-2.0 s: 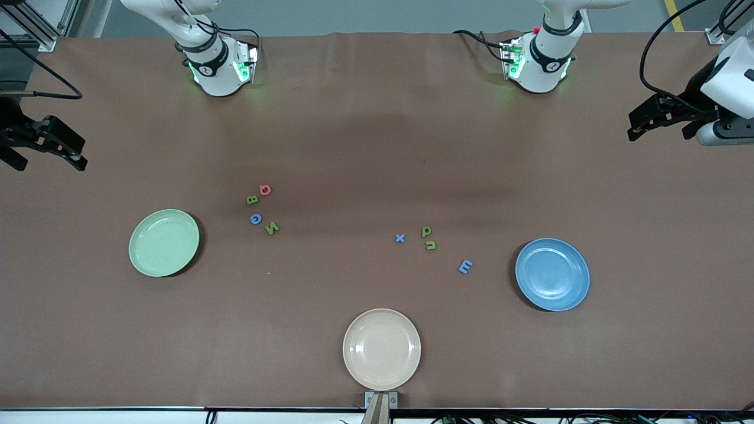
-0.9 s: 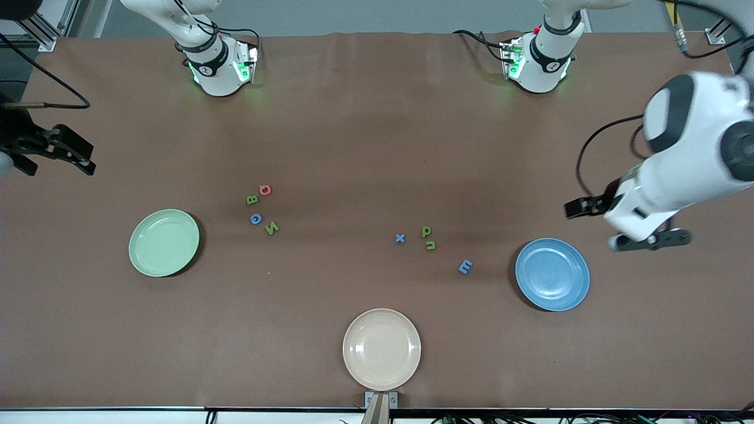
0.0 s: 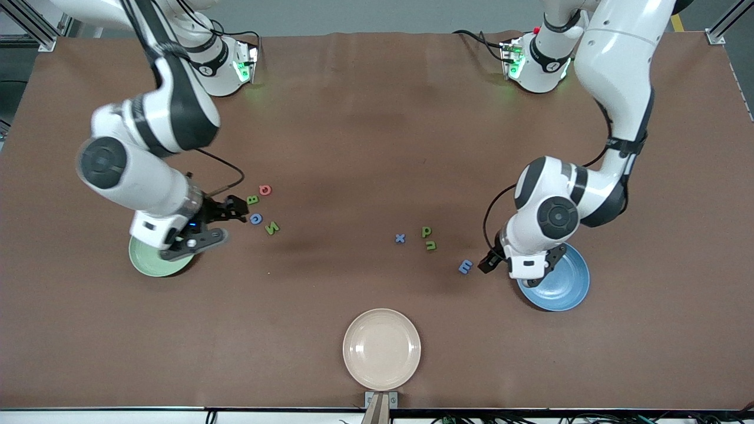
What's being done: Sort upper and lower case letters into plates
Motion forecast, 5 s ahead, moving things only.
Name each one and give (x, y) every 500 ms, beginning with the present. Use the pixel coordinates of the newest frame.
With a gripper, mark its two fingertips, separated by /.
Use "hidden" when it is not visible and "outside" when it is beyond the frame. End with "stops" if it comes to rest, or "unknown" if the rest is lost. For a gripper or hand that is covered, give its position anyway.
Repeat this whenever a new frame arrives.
green letter N: (272, 227) hidden hidden hidden (272, 227) (252, 224) (154, 225) (143, 232) (148, 239) stops
blue letter m: (465, 266) hidden hidden hidden hidden hidden hidden (564, 279) stops
robot's left gripper: (485, 263)/(506, 239) (462, 269)/(477, 247) (457, 273)/(470, 253) (460, 271)/(467, 261) (496, 281)/(505, 271) (553, 280)/(566, 271) (522, 282)/(548, 262) (454, 262)/(480, 245) (427, 257)/(450, 242) (422, 252)/(442, 240) (426, 251)/(437, 243)
robot's right gripper: (205, 232)/(242, 219) (254, 242)/(281, 224) (263, 241)/(288, 223) (262, 234)/(286, 216) (270, 230)/(279, 223) (254, 231)/(263, 225) (153, 226)/(165, 221) (139, 234)/(150, 231) (144, 241)/(158, 238) (136, 237)/(165, 232) (208, 222)/(237, 224)

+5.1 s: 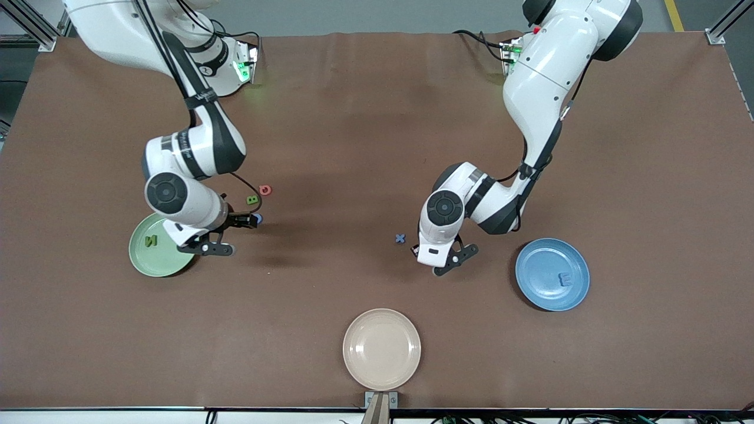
blue letter G: (256, 219) hidden hidden hidden hidden hidden hidden (163, 237) stops
robot's left gripper: (427, 250)/(437, 244) (437, 255)/(444, 250) (497, 277)/(505, 271) (548, 273)/(557, 268) (539, 272)/(559, 263) (452, 251)/(478, 232) (418, 239)/(439, 227) (413, 232)/(431, 223) (417, 234)/(433, 226) stops
robot's right gripper: (220, 223)/(249, 225) (238, 219)/(265, 221) (241, 217)/(265, 218) (247, 218)/(266, 219) (252, 219)/(263, 219) (237, 218)/(248, 218) (167, 232)/(179, 230) (160, 236)/(171, 234) (156, 237)/(170, 235) (140, 242)/(169, 238) (162, 223)/(193, 227)

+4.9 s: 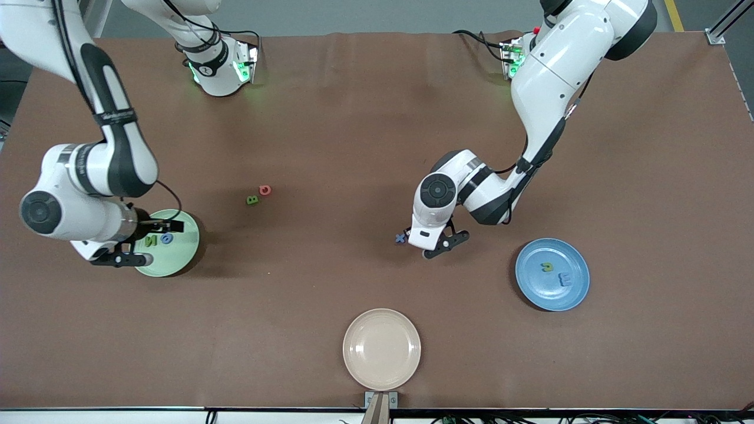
green letter B: (252, 199) (252, 199) (252, 199) (252, 199) (252, 199) (252, 199) (252, 199) (252, 199) (252, 199) hidden (229, 214)
robot's left gripper: (421, 234)/(431, 229) (424, 237)/(431, 232) (482, 268)/(490, 263) (539, 271)/(548, 266) (514, 275)/(541, 259) (446, 264)/(474, 247) (402, 250)/(424, 229) (400, 248)/(415, 222) (396, 246)/(407, 220) (395, 246)/(403, 224) (397, 245)/(403, 228)
robot's right gripper: (153, 228)/(183, 229) (222, 202)/(248, 218) (244, 197)/(263, 217) (242, 189)/(259, 213) (242, 187)/(256, 211) (243, 189)/(256, 212) (248, 194)/(259, 213) (250, 197)/(258, 211) (253, 200)/(258, 209) (254, 201)/(259, 209) (241, 214)/(247, 220)

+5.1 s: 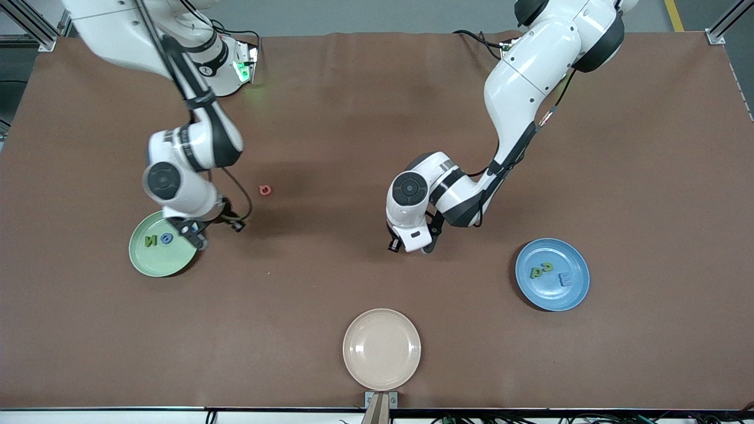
green letter B: (229, 214) hidden hidden hidden (172, 257) stops
robot's left gripper: (397, 245)/(403, 228) (398, 241)/(401, 234) (398, 243)/(401, 236) (435, 262)/(440, 254) (501, 261)/(508, 254) (554, 259)/(562, 254) (554, 278)/(565, 271) (557, 296)/(585, 278) (579, 287)/(616, 272) (603, 257)/(645, 245) (629, 212)/(675, 202)
robot's right gripper: (234, 217)/(240, 223) (171, 239)/(180, 241) (165, 255)/(173, 256) (163, 258)/(178, 261) (177, 236)/(210, 235) (237, 210)/(268, 196) (244, 211)/(269, 192) (247, 207)/(271, 189) (251, 203)/(274, 186) (256, 200)/(274, 186) (257, 200)/(273, 187)

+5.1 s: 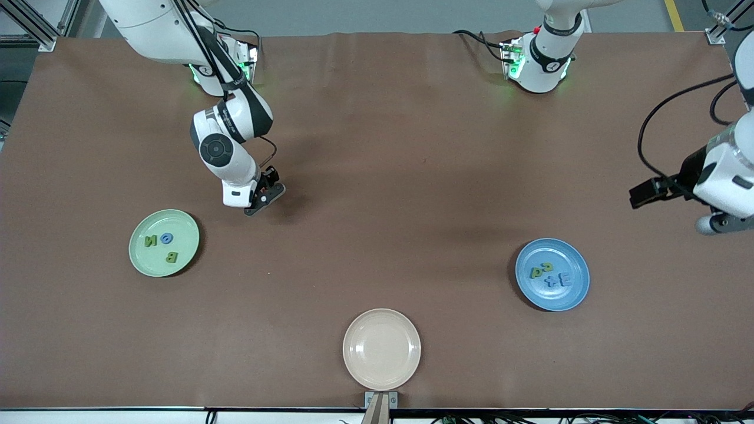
robot's left gripper: (633, 206)/(680, 198) (635, 169)/(685, 164) (635, 161)/(685, 157) (629, 161)/(678, 157) (628, 157)/(676, 153) (632, 152)/(681, 149) stops
robot's right gripper: (257, 200)/(273, 187) (260, 197)/(271, 189) (259, 196)/(268, 190) (244, 201)/(253, 194) (165, 226)/(176, 219) (173, 239)/(183, 232) (169, 242)/(185, 232) (149, 236)/(181, 227) (109, 197)/(148, 196) (59, 170)/(105, 171) (36, 171)/(85, 172)

